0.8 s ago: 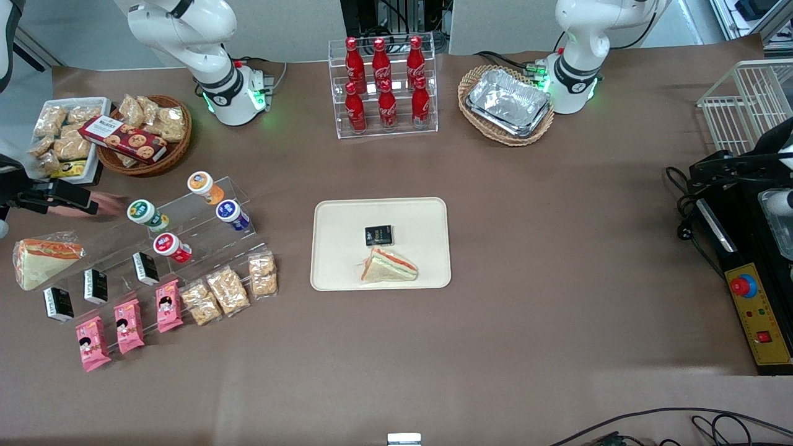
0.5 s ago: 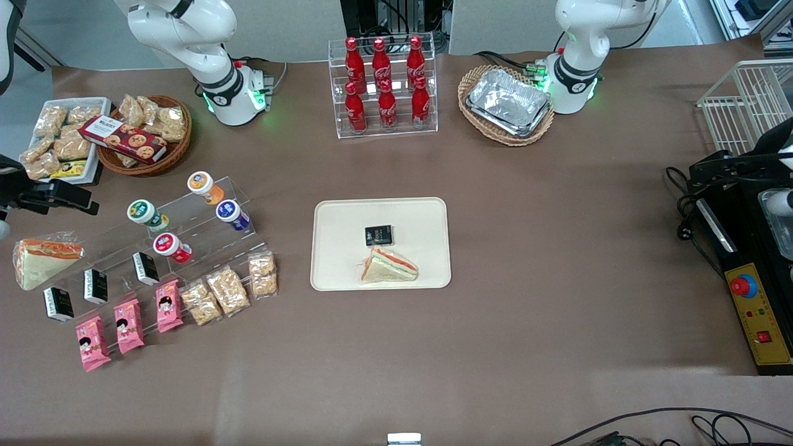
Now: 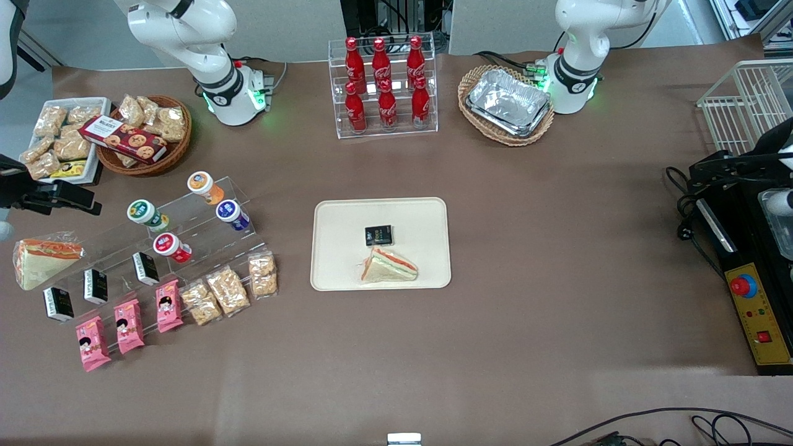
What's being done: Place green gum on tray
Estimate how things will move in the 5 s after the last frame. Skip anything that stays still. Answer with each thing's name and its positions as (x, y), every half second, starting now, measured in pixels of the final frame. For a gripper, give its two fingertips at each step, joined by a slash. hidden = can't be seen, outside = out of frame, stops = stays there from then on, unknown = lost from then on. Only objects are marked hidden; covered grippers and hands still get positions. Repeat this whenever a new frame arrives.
green gum bottle: (147, 216) (147, 216) (147, 216) (147, 216) (147, 216) (147, 216) (146, 213) (125, 209) (98, 196) (146, 190) (241, 200)
gripper: (54, 210)/(98, 210) (66, 196)/(109, 195) (103, 185)/(143, 185) (127, 199)/(163, 198) (119, 212)/(155, 211) (127, 220)/(159, 218) (136, 214)/(158, 213) (112, 210)/(135, 208) (68, 191)/(95, 189) (123, 190)/(148, 189) (231, 197)/(256, 200)

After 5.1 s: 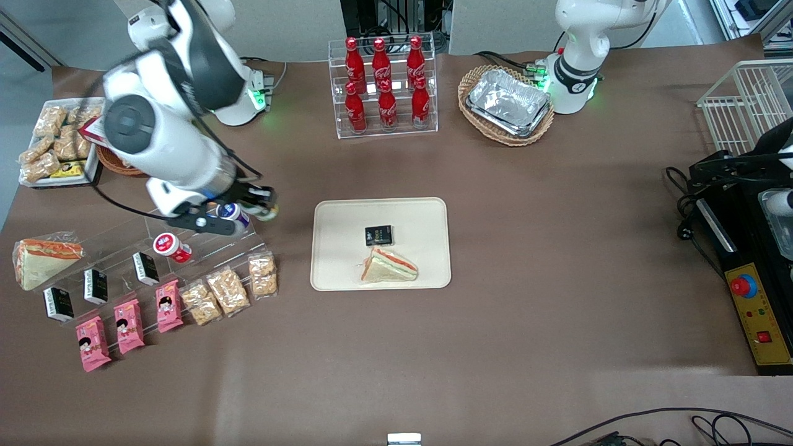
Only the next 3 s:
green gum bottle: (259, 204) (314, 213) (337, 218) stops
gripper: (245, 202)/(269, 205) (304, 210)/(325, 214) (328, 217)/(347, 219) (331, 222)/(350, 224) (315, 227)/(345, 232) (228, 229)/(263, 231) (147, 222)/(184, 220)

